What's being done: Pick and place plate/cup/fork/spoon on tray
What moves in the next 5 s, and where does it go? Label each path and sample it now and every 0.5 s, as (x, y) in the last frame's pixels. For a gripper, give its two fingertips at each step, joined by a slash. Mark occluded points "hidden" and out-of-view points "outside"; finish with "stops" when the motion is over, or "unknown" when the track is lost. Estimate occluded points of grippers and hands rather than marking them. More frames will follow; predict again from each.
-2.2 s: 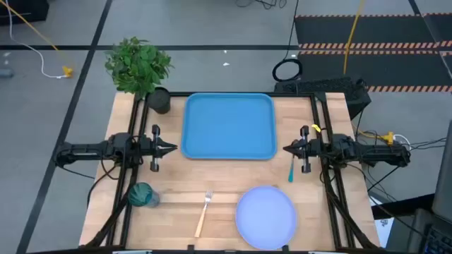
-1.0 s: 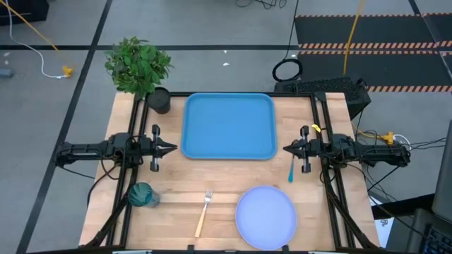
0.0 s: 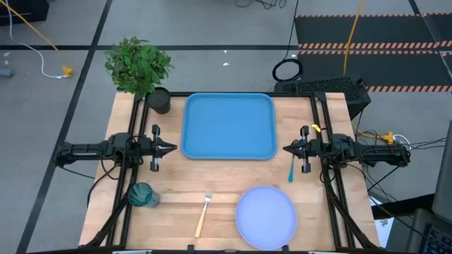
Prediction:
robot's left gripper: (177, 147)/(177, 149) (177, 147)/(177, 149) (177, 147)/(177, 148) (176, 145)/(176, 147) (163, 147)/(162, 149) (160, 140)/(160, 142) (157, 137)/(156, 140) (163, 161)/(162, 163) (161, 190)/(160, 192) (147, 203)/(146, 209) (144, 207)/(143, 222)
robot's right gripper: (283, 149)/(283, 149) (283, 149)/(283, 149) (283, 149)/(283, 149) (283, 149)/(283, 149) (283, 149)/(283, 149) (283, 149)/(283, 149) (283, 145)/(283, 145) (283, 145)/(283, 145) (285, 137)/(285, 137) (286, 133)/(286, 133) (286, 133)/(286, 133)

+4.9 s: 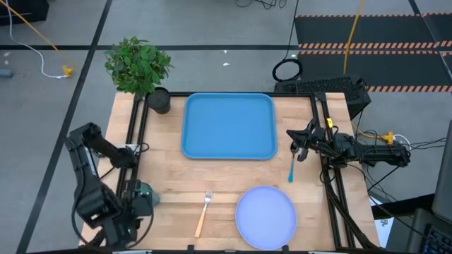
translucent teal cup: (144, 195) (144, 195) (144, 195) (149, 193) (156, 189) (163, 186) (178, 155) (194, 122) (197, 106) (196, 99) (196, 99)
robot's left gripper: (144, 205)/(143, 219) (148, 205)/(148, 220) (143, 197)/(144, 211) (143, 201)/(143, 211) (146, 205)/(145, 205) (155, 199)/(155, 199) (178, 159)/(178, 160) (185, 120)/(185, 121) (193, 102)/(193, 103) stops

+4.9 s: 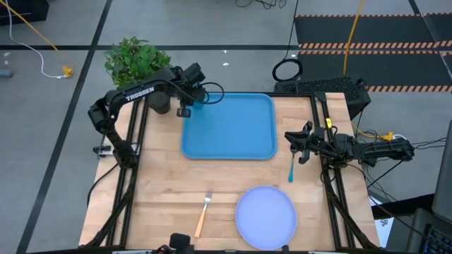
robot's left gripper: (192, 100)/(192, 102) (194, 100)/(194, 102) (196, 97)/(196, 100) (195, 96)/(195, 98) (195, 95)/(195, 99) (195, 93)/(196, 100) (194, 86)/(196, 94) (202, 126)/(202, 136) (203, 171)/(201, 181) (211, 181)/(209, 192) (218, 180)/(217, 191)
robot's right gripper: (284, 137)/(285, 135) (284, 137)/(285, 135) (284, 138)/(284, 136) (284, 138)/(284, 136) (284, 139)/(284, 137) (284, 139)/(284, 137) (284, 138)/(285, 136) (286, 149)/(285, 147) (272, 197)/(271, 194) (292, 237)/(287, 229) (292, 241)/(287, 232)

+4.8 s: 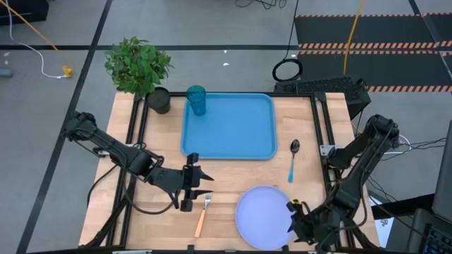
lavender plate: (266, 217) (266, 217) (266, 217) (266, 216) (267, 214) (264, 204) (255, 179) (244, 147) (234, 118) (232, 121) (229, 123)
robot's left gripper: (214, 180)/(213, 191) (221, 177)/(220, 188) (222, 174)/(221, 185) (223, 169)/(223, 180) (225, 166)/(224, 177) (223, 166)/(222, 177) (211, 165)/(211, 175) (199, 168)/(201, 178) (192, 168)/(194, 177) stops
robot's right gripper: (295, 242)/(290, 233) (292, 239)/(287, 231) (296, 238)/(291, 231) (294, 233)/(290, 228) (293, 232)/(293, 231) (289, 228)/(289, 228) (277, 207)/(277, 207) (257, 172)/(257, 172) (240, 146)/(240, 146) (231, 144)/(231, 144) (229, 145)/(229, 145)

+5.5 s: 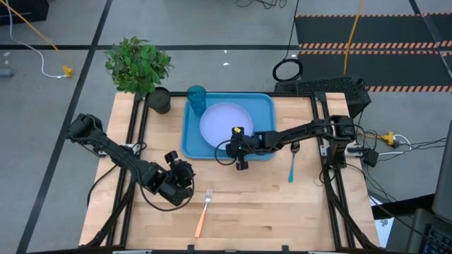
fork with peach handle: (203, 214) (203, 214) (203, 214) (203, 214) (203, 214) (203, 214) (203, 214) (207, 212) (213, 204) (219, 192) (222, 184)
robot's left gripper: (192, 165)/(195, 174) (192, 165)/(195, 174) (196, 167)/(199, 175) (203, 192)/(203, 202) (211, 208)/(205, 216) (209, 206)/(201, 209) (211, 205)/(203, 207) (209, 204)/(205, 205) (212, 195)/(211, 196) (218, 183)/(218, 183) (219, 181)/(219, 181)
robot's right gripper: (228, 148)/(228, 148) (228, 149)/(228, 147) (226, 152)/(226, 146) (249, 159)/(248, 153) (254, 156)/(254, 150) (254, 157)/(254, 151) (254, 157)/(254, 151) (254, 157)/(254, 150) (254, 156)/(254, 150) (250, 152)/(251, 146) (236, 173)/(236, 167)

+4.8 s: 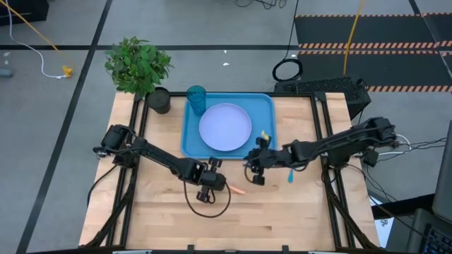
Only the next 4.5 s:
fork with peach handle: (222, 184) (223, 183) (225, 181) (229, 177) (245, 160) (261, 143) (266, 141) (264, 144) stops
robot's left gripper: (219, 181)/(219, 181) (220, 180)/(220, 180) (223, 180)/(223, 180) (226, 180)/(226, 181) (237, 164)/(237, 170) (250, 156)/(250, 165) (268, 152)/(269, 161) (265, 138)/(268, 152) (265, 141)/(267, 147) (267, 144)/(267, 146)
robot's right gripper: (242, 163)/(243, 158) (236, 181)/(236, 175) (237, 189)/(238, 180) (239, 182)/(239, 180) (252, 160)/(252, 158) (269, 144)/(270, 142) (276, 144)/(277, 142) (272, 147)/(273, 146) stops

